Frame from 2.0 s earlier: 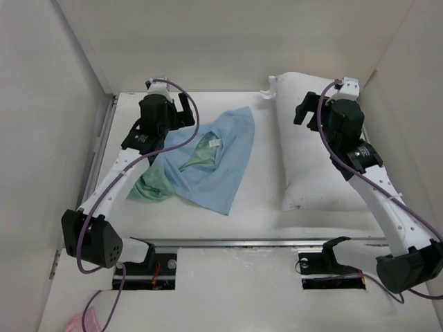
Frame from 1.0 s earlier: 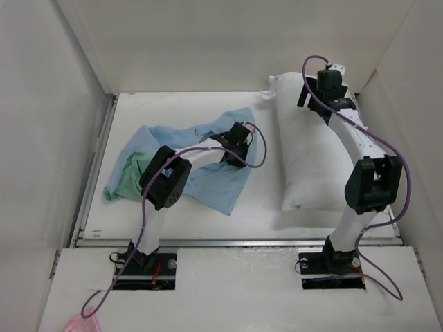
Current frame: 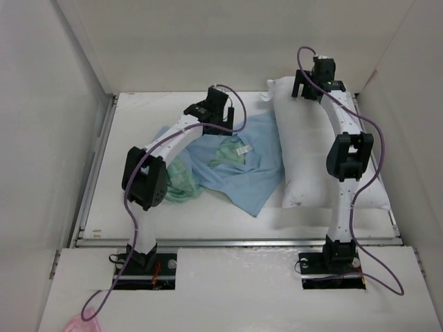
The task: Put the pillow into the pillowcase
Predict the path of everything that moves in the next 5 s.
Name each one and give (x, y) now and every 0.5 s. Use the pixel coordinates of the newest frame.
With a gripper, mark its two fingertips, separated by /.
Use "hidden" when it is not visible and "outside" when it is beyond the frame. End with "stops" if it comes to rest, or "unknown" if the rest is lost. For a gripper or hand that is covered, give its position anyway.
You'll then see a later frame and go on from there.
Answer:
white pillow: (324, 146) (323, 150) (322, 156) (311, 164) (294, 173) (283, 180) (278, 180) (277, 178) (274, 177) (270, 177) (266, 178)
blue pillowcase with green lining: (217, 162) (215, 160) (212, 157) (208, 157) (204, 158) (191, 155) (188, 155) (187, 155) (186, 153) (189, 151) (192, 149)
robot's left gripper: (203, 131)/(226, 133) (202, 141)/(211, 143) (202, 128)/(202, 128) (200, 108)/(200, 108) (206, 116)/(206, 116) (217, 102)/(217, 102) (215, 105)/(215, 105) (212, 103)/(212, 103) (219, 103)/(219, 103) (221, 106)/(221, 106) (232, 96)/(232, 96)
robot's right gripper: (294, 93)/(315, 96) (304, 96)/(304, 96) (310, 94)/(310, 94) (258, 126)/(258, 126) (257, 122)/(257, 122) (228, 143)/(228, 143) (246, 111)/(269, 105) (239, 122)/(241, 122) (224, 122)/(224, 122) (212, 126)/(212, 126) (215, 128)/(215, 128)

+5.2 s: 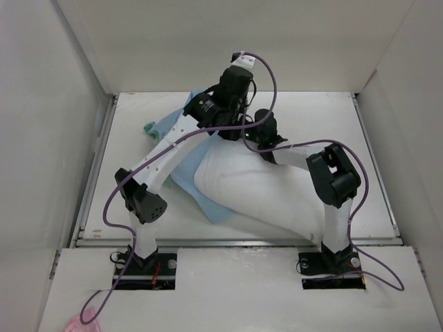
white pillow: (264, 178) (271, 174) (278, 173) (283, 172) (266, 158) (249, 143) (249, 148) (250, 161) (226, 173) (188, 187) (189, 185)
blue pillowcase with green lining: (194, 148) (202, 140) (214, 133) (222, 127) (209, 126) (195, 125) (190, 127) (193, 128) (209, 126) (228, 129) (228, 128)
robot's left gripper: (237, 100)/(237, 100) (254, 135)/(260, 138) (189, 144)/(214, 140) (193, 171)/(214, 166) (219, 155)/(219, 155) (233, 167)/(233, 167) (217, 165)/(242, 167) (195, 139)/(218, 133) (197, 120)/(219, 115) (210, 138)/(236, 143) (228, 145)/(244, 152)
robot's right gripper: (213, 131)/(213, 131) (250, 100)/(253, 100) (262, 113)/(283, 111) (233, 160)/(250, 145) (248, 128)/(249, 128) (238, 99)/(239, 99) (218, 122)/(236, 113) (258, 117)/(277, 116) (218, 176)/(233, 164) (268, 145)/(290, 143) (271, 155)/(280, 155)

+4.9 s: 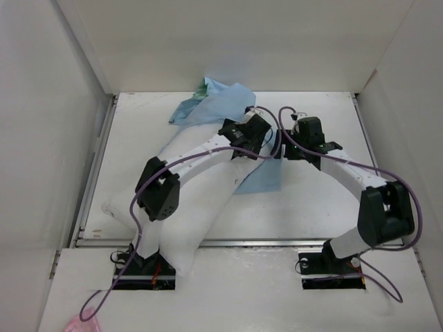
white pillow: (188, 187) (194, 172) (204, 141) (198, 148) (194, 152) (193, 149) (202, 140) (204, 135) (206, 132) (207, 133) (222, 144)
blue pillowcase with green lining: (228, 129) (232, 128) (263, 135) (262, 136) (260, 140) (259, 137) (271, 143) (283, 166) (290, 180) (292, 182) (284, 161)
robot's left gripper: (224, 144)/(247, 152) (224, 126)/(224, 126) (230, 114)/(231, 114) (214, 137)/(238, 135) (204, 150)/(227, 157) (220, 144)/(220, 144) (235, 117)/(235, 117) (237, 135)/(237, 135) (231, 134)/(233, 135) (202, 115)/(228, 115) (210, 108)/(221, 109)
robot's right gripper: (271, 153)/(288, 153) (269, 142)/(269, 142) (249, 161)/(249, 161) (253, 154)/(270, 148) (244, 153)/(260, 145) (262, 143)/(262, 143) (239, 121)/(239, 121) (236, 133)/(236, 133) (230, 131)/(231, 130) (257, 146)/(276, 138) (257, 168)/(279, 167)

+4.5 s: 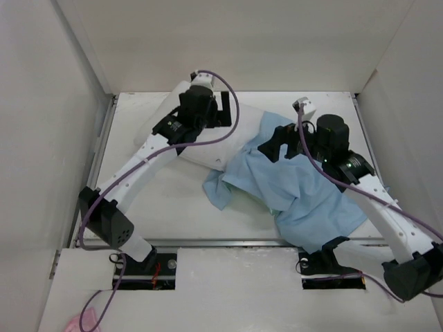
white pillow: (206, 133) (221, 143) (236, 154) (250, 164) (247, 165) (259, 165) (261, 161) (253, 130) (241, 137) (235, 149) (239, 157)
blue pillowcase with green lining: (292, 183) (284, 161) (276, 140) (268, 119) (267, 114) (266, 113) (266, 111) (230, 102) (210, 116) (195, 128) (192, 136)
robot's left gripper: (202, 114)/(228, 114) (210, 109)/(221, 109) (214, 149)/(228, 151) (214, 141)/(238, 141) (179, 143)/(200, 137) (199, 146)/(218, 144) (219, 147)/(219, 147) (228, 151)/(228, 151) (229, 168)/(229, 168) (200, 174)/(217, 175) (172, 133)/(198, 127)
robot's right gripper: (257, 146)/(276, 138) (257, 168)/(279, 167) (268, 121)/(290, 121) (260, 110)/(284, 107) (227, 139)/(237, 136) (253, 123)/(254, 123) (249, 121)/(250, 121) (259, 89)/(260, 90) (251, 92)/(252, 92) (214, 124)/(232, 116) (229, 144)/(241, 127)

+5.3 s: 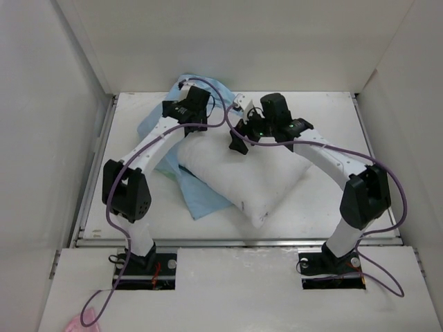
white pillow: (238, 158) (238, 158) (228, 158) (242, 150) (252, 150) (255, 153) stops
blue pillowcase with green lining: (191, 138) (190, 138) (187, 140) (218, 114) (247, 112) (257, 117) stops
robot's left gripper: (170, 126)/(194, 126) (173, 114)/(173, 114) (181, 112)/(181, 112) (244, 119)/(244, 119) (251, 156)/(251, 156) (231, 131)/(252, 135) (235, 136)/(258, 145) (228, 131)/(251, 142) (219, 114)/(240, 128) (214, 112)/(233, 128) (222, 114)/(239, 130)
robot's right gripper: (229, 146)/(241, 129) (228, 143)/(240, 125) (205, 131)/(205, 131) (238, 116)/(238, 116) (252, 114)/(254, 114) (243, 111)/(266, 113) (256, 139)/(279, 138) (250, 136)/(274, 136) (285, 93)/(310, 100) (271, 124)/(294, 128) (263, 138)/(286, 139)

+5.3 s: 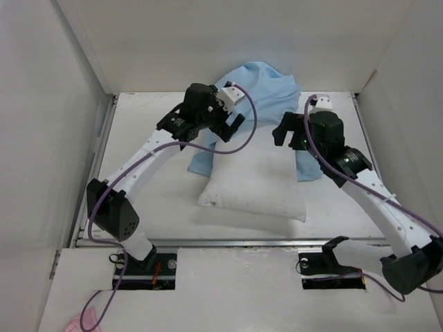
white pillow: (254, 154) (254, 153) (252, 143) (251, 129) (245, 127) (241, 136) (233, 147) (213, 156) (198, 158) stops
blue pillowcase with green lining: (256, 119) (255, 117) (252, 110) (247, 101) (234, 102) (216, 112) (208, 119) (204, 125) (202, 127) stops
robot's left gripper: (220, 111)/(237, 129) (235, 115)/(247, 127) (238, 115)/(238, 115) (254, 125)/(254, 125) (251, 149)/(251, 149) (227, 161)/(251, 167) (218, 157)/(243, 161) (232, 137)/(257, 144) (244, 141)/(271, 141) (219, 143)/(246, 147) (214, 164)/(230, 167)
robot's right gripper: (274, 131)/(298, 133) (270, 140)/(294, 141) (254, 143)/(254, 143) (271, 113)/(271, 113) (270, 114)/(271, 114) (251, 108)/(271, 115) (279, 113)/(299, 119) (234, 158)/(248, 156) (254, 156)/(268, 154) (273, 143)/(288, 145) (262, 147)/(277, 146)

